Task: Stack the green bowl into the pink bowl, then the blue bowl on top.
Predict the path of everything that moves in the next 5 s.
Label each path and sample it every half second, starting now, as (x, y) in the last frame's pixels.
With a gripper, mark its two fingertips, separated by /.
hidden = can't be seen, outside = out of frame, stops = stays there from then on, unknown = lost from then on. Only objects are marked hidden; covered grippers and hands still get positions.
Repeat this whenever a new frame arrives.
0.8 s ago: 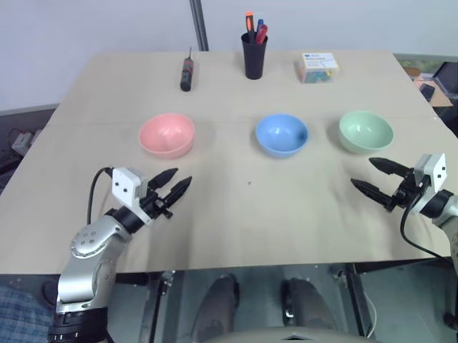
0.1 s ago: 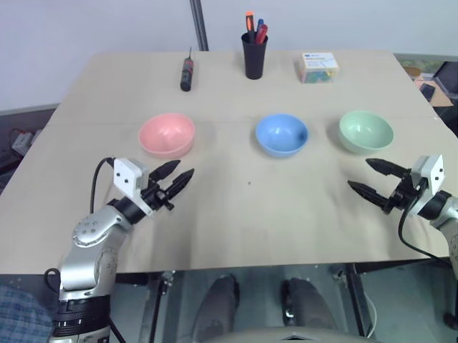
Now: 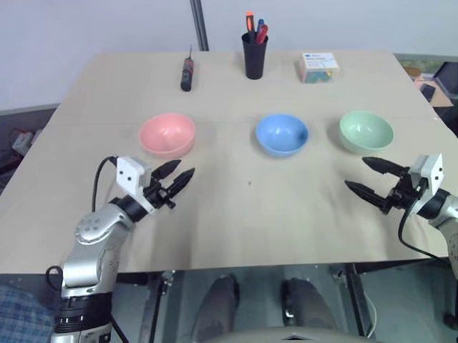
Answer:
pink bowl: (167, 135) (167, 135) (171, 134) (175, 133) (208, 146) (260, 169) (270, 173) stops
left gripper: (181, 159)/(195, 168) (188, 140)/(202, 149) (191, 142)/(202, 148) (194, 144)/(201, 148) (221, 162)/(226, 167) (266, 190)/(268, 198) (279, 189)/(277, 208) (269, 171)/(271, 198) (228, 145)/(238, 168) (197, 129)/(213, 149) (199, 136)/(215, 156)
right gripper: (361, 158)/(344, 181) (339, 144)/(322, 173) (340, 145)/(323, 175) (341, 147)/(324, 177) (342, 148)/(324, 178) (341, 149)/(323, 179) (340, 149)/(322, 179) (341, 145)/(323, 173) (349, 139)/(332, 163) (359, 139)/(343, 160) (358, 144)/(348, 153)

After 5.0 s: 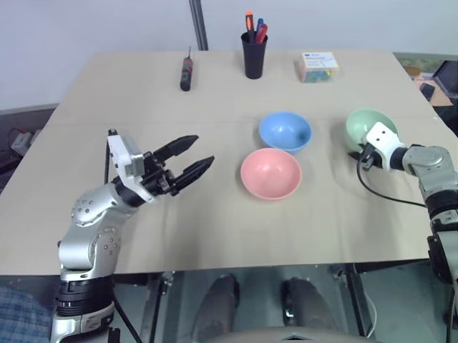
green bowl: (371, 132) (328, 122) (306, 135) (290, 154) (273, 174) (270, 174) (268, 175) (268, 175) (268, 175) (265, 171) (268, 174)
blue bowl: (285, 133) (285, 133) (285, 133) (285, 133) (285, 133) (283, 132) (283, 131) (285, 108) (273, 112) (264, 150) (268, 164)
left gripper: (199, 136)/(215, 156) (198, 148)/(212, 167) (200, 150)/(213, 169) (203, 150)/(215, 169) (205, 149)/(218, 169) (207, 146)/(219, 167) (207, 148)/(219, 168) (209, 147)/(220, 168) (211, 146)/(222, 167) (213, 146)/(224, 167) (212, 150)/(223, 169)
right gripper: (358, 144)/(348, 153) (319, 143)/(312, 156) (303, 134)/(297, 155) (292, 124)/(287, 152) (281, 114)/(278, 149) (302, 125)/(303, 151) (295, 138)/(296, 150) (289, 130)/(289, 137) (284, 140)/(280, 151) (281, 148)/(284, 169) (303, 134)/(299, 156)

